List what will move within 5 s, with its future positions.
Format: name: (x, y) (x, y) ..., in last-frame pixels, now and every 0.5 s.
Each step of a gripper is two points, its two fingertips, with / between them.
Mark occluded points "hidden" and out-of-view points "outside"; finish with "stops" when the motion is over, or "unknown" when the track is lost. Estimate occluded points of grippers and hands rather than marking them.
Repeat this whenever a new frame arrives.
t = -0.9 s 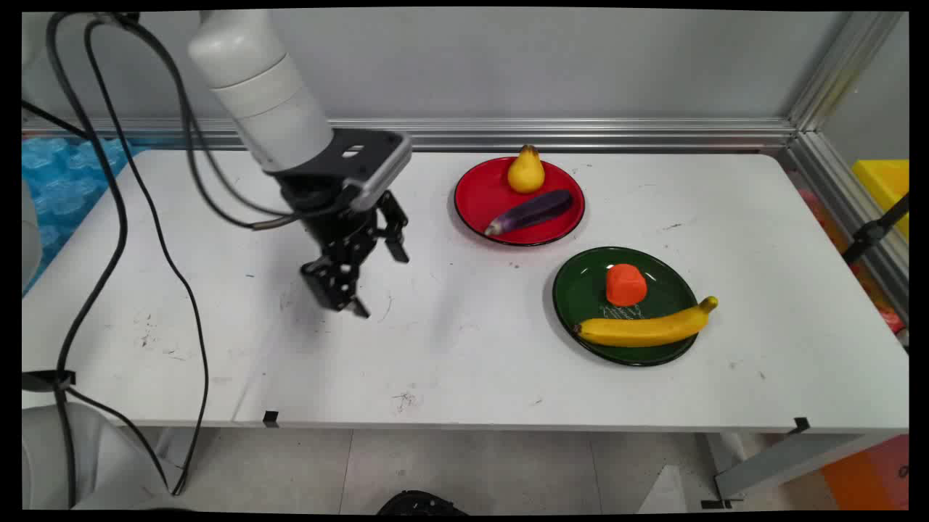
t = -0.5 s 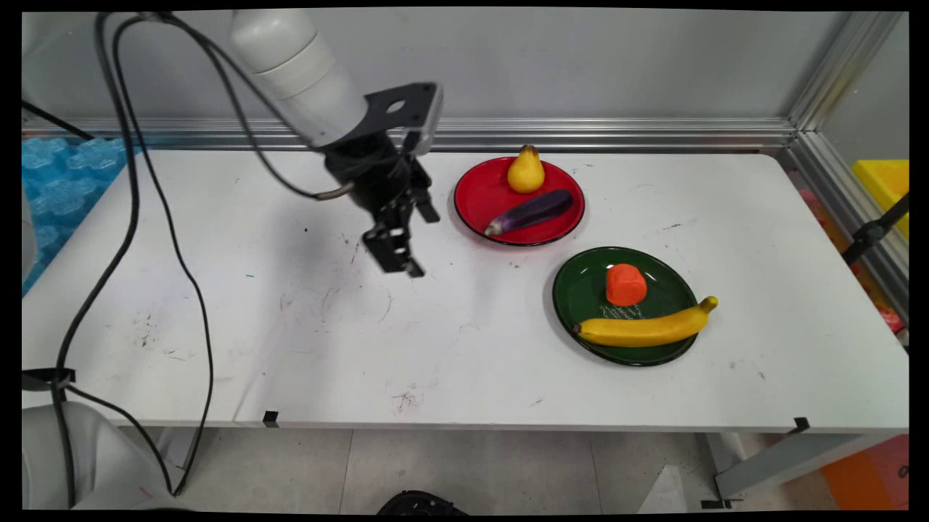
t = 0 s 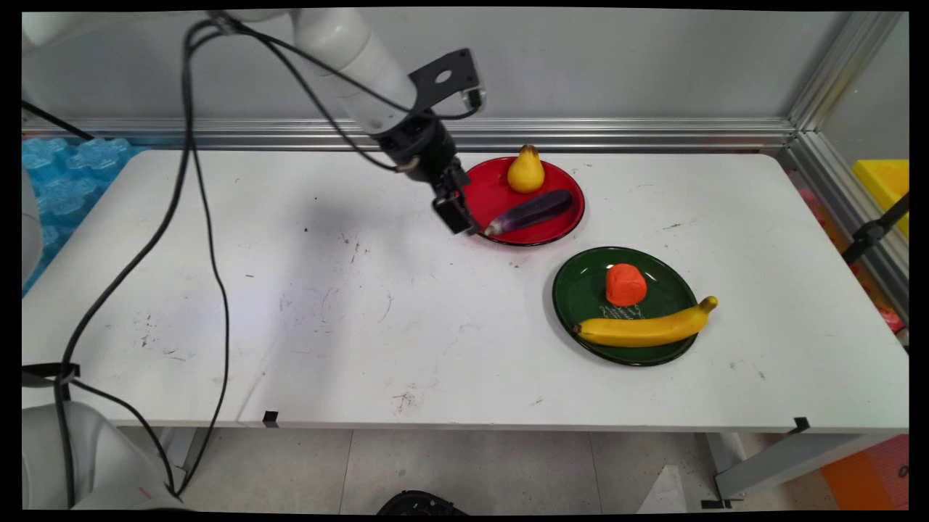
purple eggplant: (531, 212) (531, 212) (531, 212) (531, 212) (533, 212) (527, 200) (512, 206) (484, 248) (468, 289) (479, 318) (488, 329)
black robot gripper: (476, 233)/(470, 187) (507, 208)/(495, 175) (530, 213)/(515, 186) (541, 226)/(524, 198) (537, 219)/(528, 204) (527, 209)/(520, 195) (507, 216)/(504, 200) (474, 258)/(477, 239) (455, 298)/(463, 278) (467, 328)/(476, 307) (480, 342)/(488, 320)

